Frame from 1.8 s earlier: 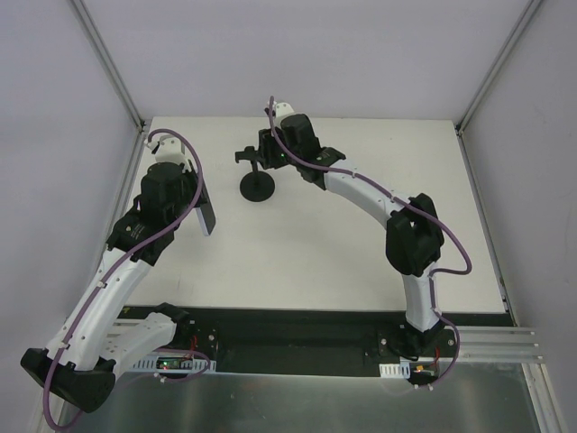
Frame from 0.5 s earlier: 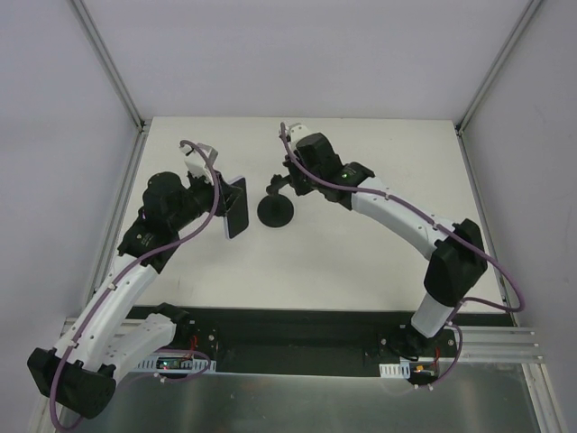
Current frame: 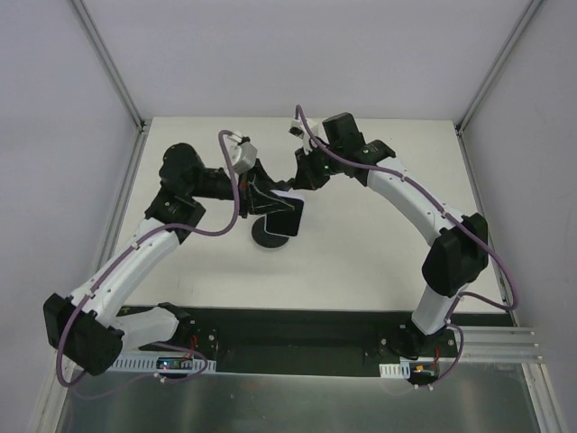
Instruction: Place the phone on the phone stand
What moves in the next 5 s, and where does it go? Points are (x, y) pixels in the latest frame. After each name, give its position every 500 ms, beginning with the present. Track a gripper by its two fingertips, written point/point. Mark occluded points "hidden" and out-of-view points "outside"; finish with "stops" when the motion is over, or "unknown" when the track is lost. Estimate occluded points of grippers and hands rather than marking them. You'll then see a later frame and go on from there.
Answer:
black phone with light case: (285, 214) (306, 196) (309, 188) (299, 189) (292, 189) (295, 189) (294, 187) (252, 166) (234, 171) (233, 186) (254, 210)
black phone stand with round base: (273, 221) (275, 221) (277, 219) (273, 216) (267, 212) (281, 212) (290, 209) (248, 192) (234, 194) (234, 205) (256, 228)
robot's left gripper: (295, 202)/(294, 205) (317, 186)/(315, 189) (319, 174)/(318, 176) (306, 177)/(306, 179) (299, 176)/(300, 179) (291, 179)/(294, 181) (297, 175)/(300, 177) (255, 154)/(258, 155) (226, 153)/(229, 154) (235, 168)/(237, 169) (267, 203)/(268, 206)
robot's right gripper: (295, 185)/(295, 185) (297, 186)/(297, 186) (299, 186)/(299, 185) (295, 182)/(295, 182) (293, 180)/(293, 180) (305, 187)/(305, 187) (311, 186)/(312, 186) (315, 201)/(337, 203) (328, 218)/(349, 216) (302, 237)/(323, 225) (280, 234)/(290, 209)

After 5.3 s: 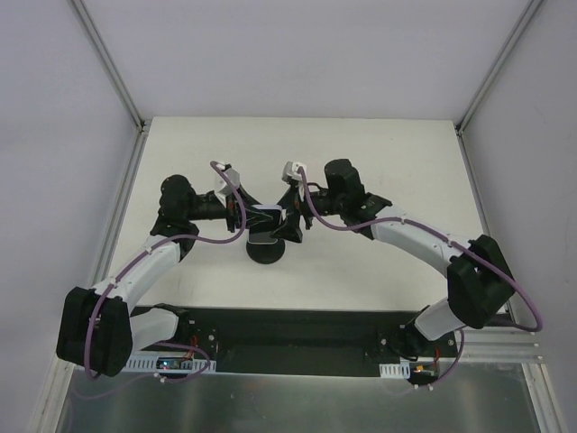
black phone with light case: (264, 224) (261, 223) (262, 225) (263, 224) hidden hidden (105, 235) (98, 238) (97, 240) (126, 245) (135, 248)
black phone stand with round base: (266, 240) (266, 240) (266, 240) (267, 238) (205, 235) (171, 254) (144, 273) stops
robot's left gripper: (273, 213)/(273, 216) (271, 209)/(271, 212) (271, 211)/(272, 215) (271, 209)/(271, 212) (214, 176)/(217, 176) (137, 205)/(140, 202) (99, 228)/(101, 225) (86, 231)/(87, 227) (85, 233)/(86, 230) (99, 232)/(105, 222) (96, 233)/(114, 198)
robot's right gripper: (270, 234)/(274, 208) (264, 224)/(265, 219) (259, 233)/(272, 210) (293, 232)/(307, 209) (299, 234)/(314, 213) (299, 235)/(313, 215) (297, 241)/(310, 221) (294, 245)/(306, 226) stops

